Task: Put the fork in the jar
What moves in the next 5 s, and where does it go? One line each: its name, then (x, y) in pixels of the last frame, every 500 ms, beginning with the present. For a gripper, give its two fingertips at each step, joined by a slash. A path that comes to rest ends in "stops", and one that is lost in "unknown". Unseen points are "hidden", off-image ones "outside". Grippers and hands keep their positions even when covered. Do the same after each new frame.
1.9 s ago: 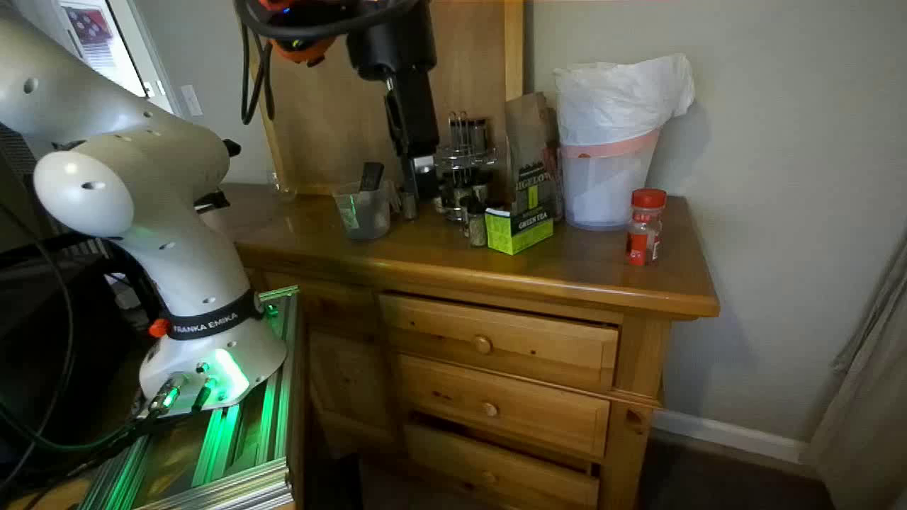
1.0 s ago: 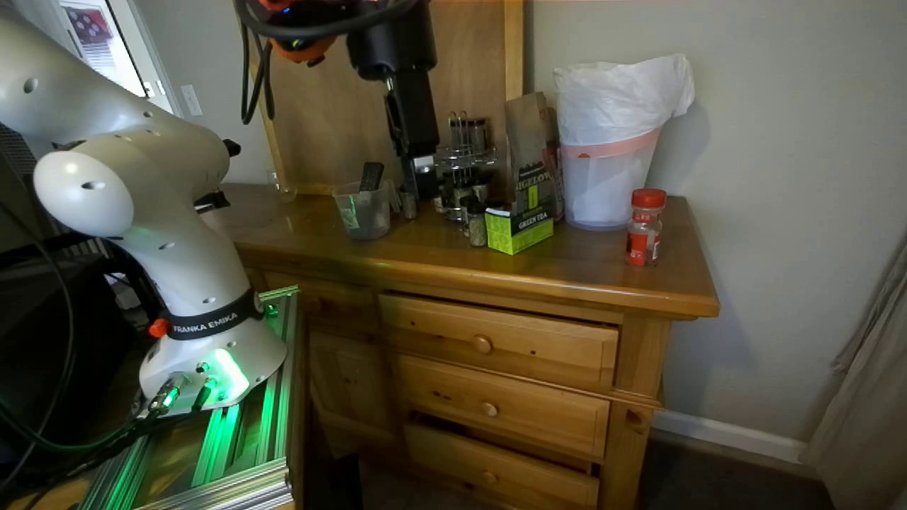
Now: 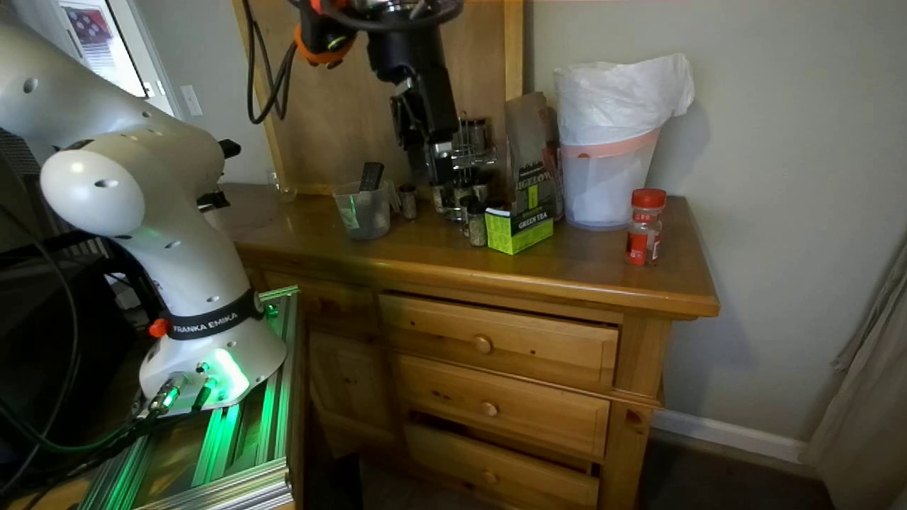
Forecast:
gripper: (446, 179)/(424, 180) (445, 152)/(411, 164) (445, 153)/(411, 165) (454, 157)/(414, 170) (463, 147)/(424, 163) (439, 122)/(404, 139) (407, 119)/(377, 135) (406, 124)/(377, 140) (415, 132)/(392, 147) (429, 131)/(413, 144) (421, 141)/(409, 151)

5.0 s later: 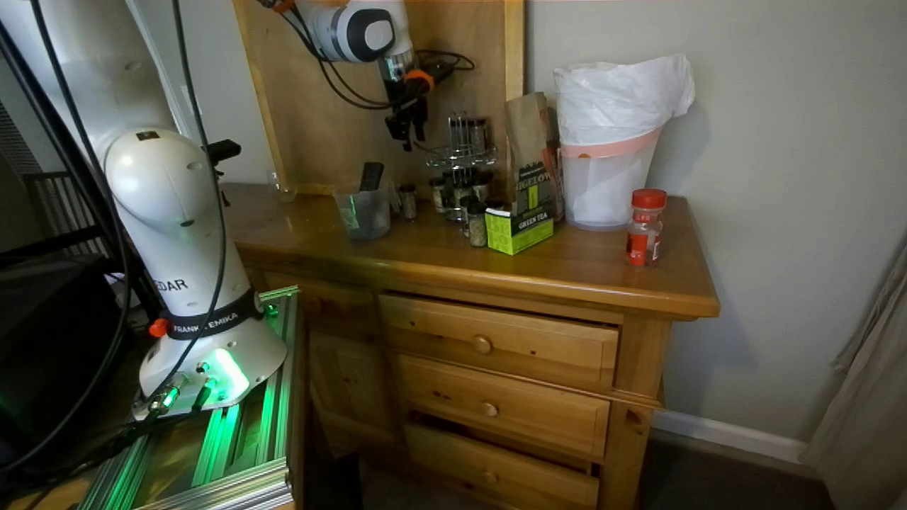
metal fork: (437, 150) (437, 150) (439, 151) (440, 145) (430, 134) (409, 130) (384, 135) (363, 123) (357, 109) (344, 107) (331, 116)
gripper: (421, 141)/(409, 151) (426, 143)/(415, 152) (428, 147)/(422, 153) (426, 147)/(425, 148) (415, 129)/(414, 131) (399, 129)/(398, 130) (375, 122)/(373, 123) (342, 105)/(339, 107) (339, 89)/(337, 90) (341, 85)/(338, 86) (322, 99)/(319, 99)

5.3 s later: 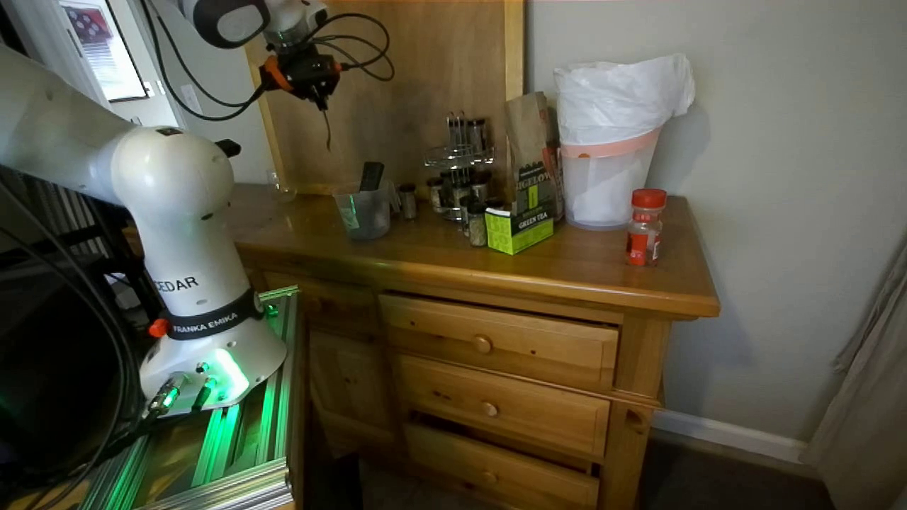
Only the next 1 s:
metal fork: (327, 126) (345, 138) (353, 190)
gripper: (325, 108)/(323, 108) (342, 113)/(340, 113) (358, 112)/(343, 115)

